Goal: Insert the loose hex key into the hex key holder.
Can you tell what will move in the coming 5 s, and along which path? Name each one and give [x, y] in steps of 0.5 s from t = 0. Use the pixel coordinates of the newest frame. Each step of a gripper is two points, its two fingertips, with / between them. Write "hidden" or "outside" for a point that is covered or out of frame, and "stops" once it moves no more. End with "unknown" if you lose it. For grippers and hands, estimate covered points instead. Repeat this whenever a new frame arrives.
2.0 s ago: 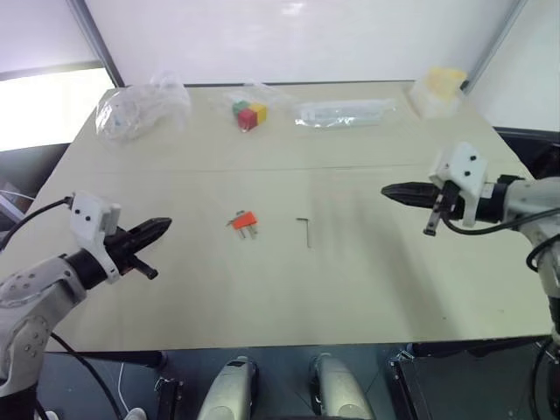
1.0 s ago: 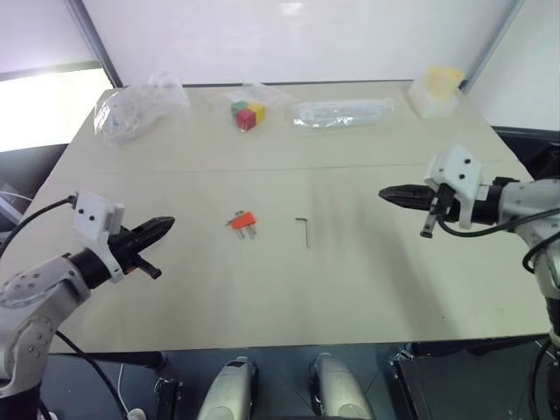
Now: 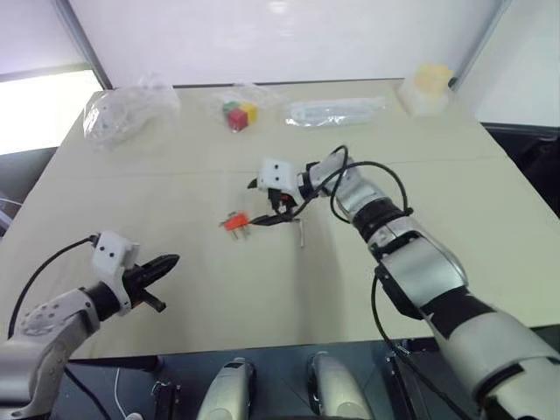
orange hex key holder with keys: [235, 223] [230, 223] [230, 223] [229, 224] [223, 226] [222, 227] [220, 228] [233, 213] [238, 183] stops
L-shaped metal hex key: [300, 230] [296, 229] [295, 229] stops
left gripper: [178, 255]/[179, 258] [175, 261]/[176, 263] [174, 260]/[175, 262] [176, 258]/[177, 261] [175, 259]/[176, 262] [177, 255]/[178, 258] [177, 255]/[178, 258] [186, 252]/[187, 255] [202, 225]/[203, 228] [214, 209]/[218, 214] [193, 207]/[207, 220]
right gripper: [247, 187]/[248, 222] [249, 195]/[247, 228] [243, 194]/[240, 227] [242, 198]/[239, 229] [234, 207]/[227, 234] [238, 212]/[227, 236] [232, 221]/[227, 234] [244, 205]/[239, 218] [250, 174]/[246, 190] [250, 173]/[252, 189] [248, 171]/[251, 187]

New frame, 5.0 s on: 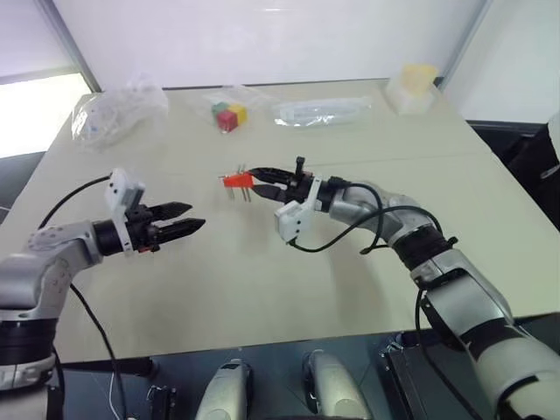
orange hex key holder with keys: [238, 182] [223, 192] [215, 184] [217, 187] [220, 188] [220, 186] stops
left gripper: [193, 207]/[207, 220] [202, 180]/[218, 205] [208, 180]/[227, 203] [213, 171]/[228, 192] [218, 168]/[230, 187] [213, 181]/[227, 192] [214, 178]/[230, 189] [220, 178]/[231, 185] stops
right gripper: [248, 171]/[251, 187] [233, 178]/[237, 197] [227, 170]/[231, 190] [228, 173]/[233, 193] [228, 174]/[234, 194] [229, 172]/[235, 192] [230, 171]/[235, 192] [233, 168]/[237, 189] stops

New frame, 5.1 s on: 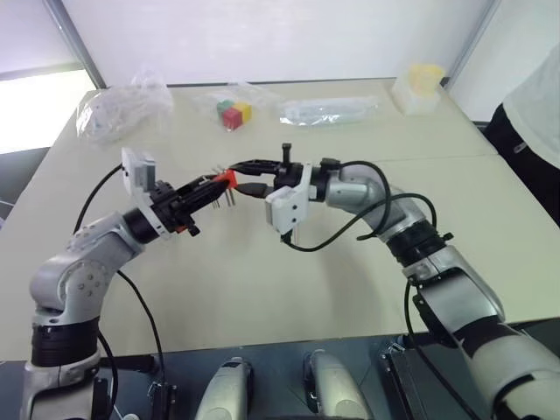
orange hex key holder with keys: [220, 183] [221, 177] [227, 169] [222, 167] [221, 167] [221, 169] [217, 171] [208, 177] [202, 182] [201, 185] [201, 188]
left gripper: [220, 176]/[229, 182] [210, 173]/[224, 181] [207, 169]/[221, 178] [210, 161]/[232, 176] [217, 153]/[235, 165] [223, 158]/[232, 163] [220, 163]/[228, 168] [211, 169]/[219, 174] [205, 174]/[213, 179] [204, 176]/[213, 182] [204, 179]/[213, 184]
right gripper: [228, 167]/[234, 187] [230, 163]/[235, 183] [238, 154]/[241, 174] [232, 152]/[235, 173] [231, 152]/[235, 173] [231, 153]/[235, 174] [230, 137]/[234, 183] [266, 152]/[256, 185] [304, 179]/[278, 195] [308, 205]/[279, 219] [305, 217]/[288, 221]

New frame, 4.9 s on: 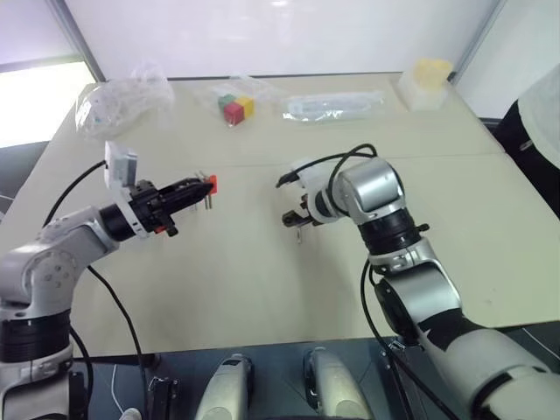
orange hex key holder with keys: [202, 188] [198, 186] [202, 186] [219, 178] [227, 157] [230, 146] [229, 141] [229, 135] [230, 133] [231, 130] [231, 128]
L-shaped metal hex key: [297, 228] [299, 227] [303, 206] [289, 119] [261, 71] [251, 66] [246, 73] [240, 81] [237, 82] stops
left gripper: [205, 179]/[213, 185] [202, 178]/[211, 183] [205, 178]/[213, 182] [221, 170]/[230, 175] [229, 148]/[237, 152] [231, 138]/[240, 141] [230, 132]/[240, 136] [229, 126]/[239, 131] [231, 125]/[241, 129] [232, 122]/[242, 125] [232, 119]/[241, 122]
right gripper: [307, 216]/[285, 221] [300, 219]/[296, 221] [304, 194]/[299, 196] [293, 96]/[288, 98] [268, 36]/[262, 39] [257, 27]/[251, 30] [250, 35]/[243, 38] [242, 43]/[236, 47] [238, 44]/[232, 48] stops

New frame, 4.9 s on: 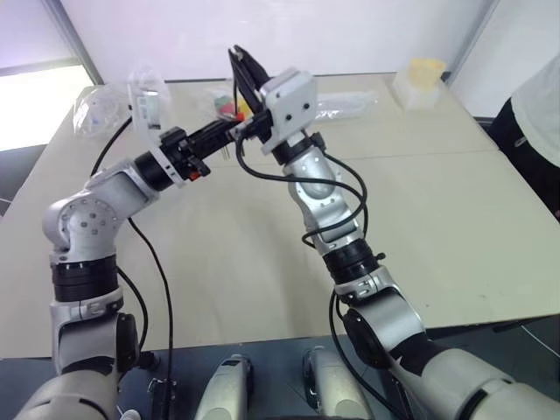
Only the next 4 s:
orange hex key holder with keys: [232, 129] [228, 127] [227, 126] [226, 131] [225, 163] [215, 200] [197, 229] [177, 251] [164, 257]
L-shaped metal hex key: [235, 84] [235, 85] [230, 96] [234, 129] [234, 164] [225, 202] [207, 230] [186, 250] [171, 257]
left gripper: [233, 120]/[242, 123] [227, 117]/[238, 121] [226, 115]/[237, 118] [226, 120]/[236, 123] [225, 152]/[234, 155] [216, 190]/[226, 190] [200, 221]/[214, 212] [174, 246]/[193, 228] [149, 237]/[170, 221]
right gripper: [235, 45]/[228, 49] [235, 45]/[229, 48] [223, 51]/[216, 55] [221, 58]/[206, 71] [247, 75]/[214, 106] [257, 90]/[217, 126] [255, 100]/[217, 136] [255, 107]/[217, 144] [254, 114]/[220, 153]

